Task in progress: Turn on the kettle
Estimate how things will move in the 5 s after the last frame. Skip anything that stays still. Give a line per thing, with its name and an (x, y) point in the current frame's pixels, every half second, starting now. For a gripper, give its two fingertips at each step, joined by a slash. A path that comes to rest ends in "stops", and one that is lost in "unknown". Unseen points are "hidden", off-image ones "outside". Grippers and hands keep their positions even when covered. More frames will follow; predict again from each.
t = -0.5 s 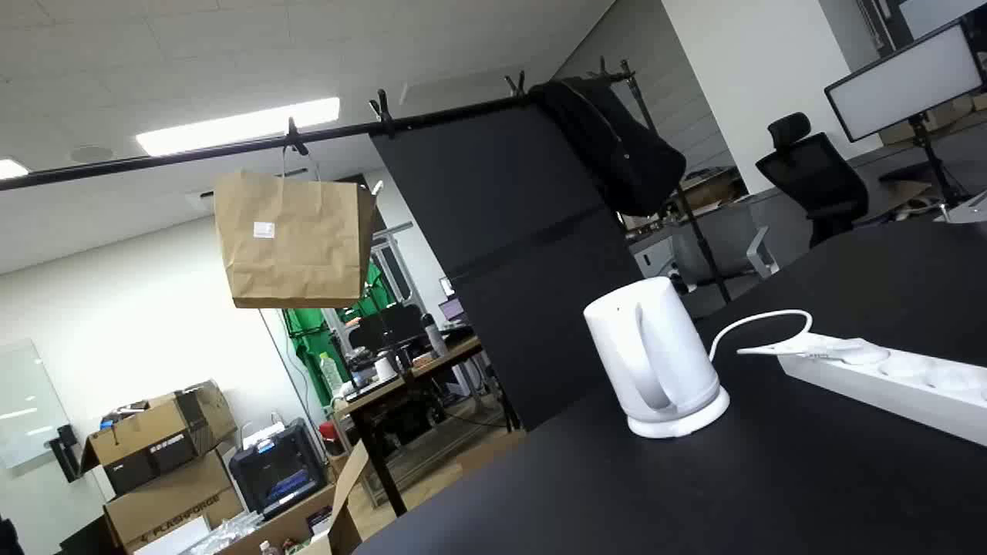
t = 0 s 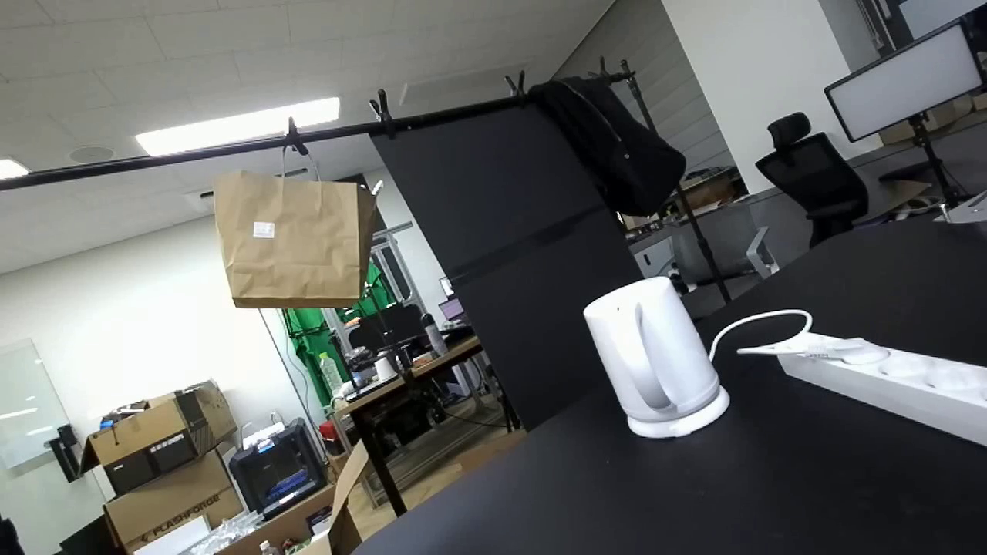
robot gripper: outside outside (768, 19)/(812, 14) (707, 80)/(752, 70) (653, 138)/(696, 125) (644, 181)/(676, 171) (636, 224)/(656, 217) (617, 256)/(630, 251) (604, 282)/(612, 278) (600, 303)/(606, 300) (602, 311)/(608, 307)

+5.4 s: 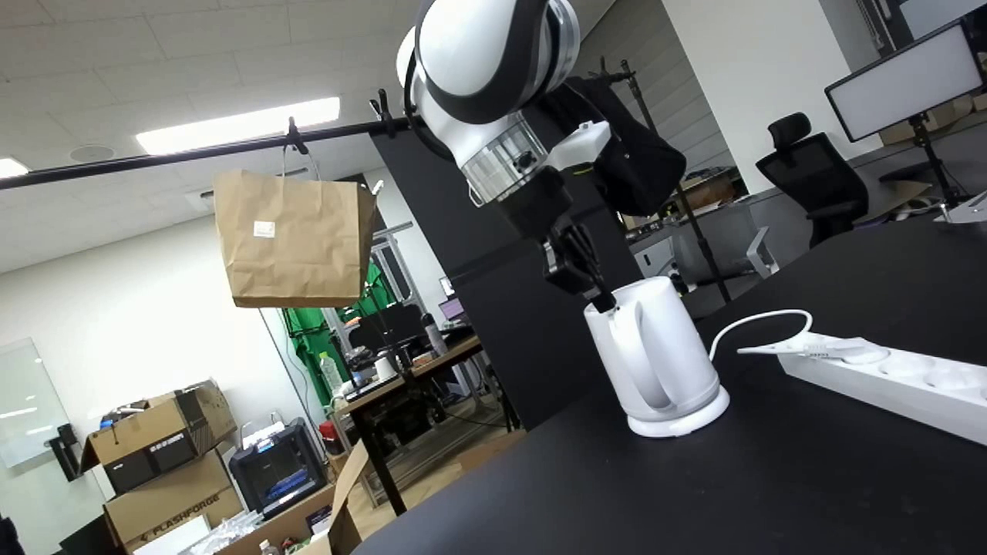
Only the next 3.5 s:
robot gripper: (605, 311)/(611, 307) (609, 311)/(615, 307) (613, 313)/(619, 308) (615, 307)/(623, 304) (579, 278)/(587, 275) (561, 260)/(584, 248) (550, 249)/(592, 230) (550, 245)/(597, 225)

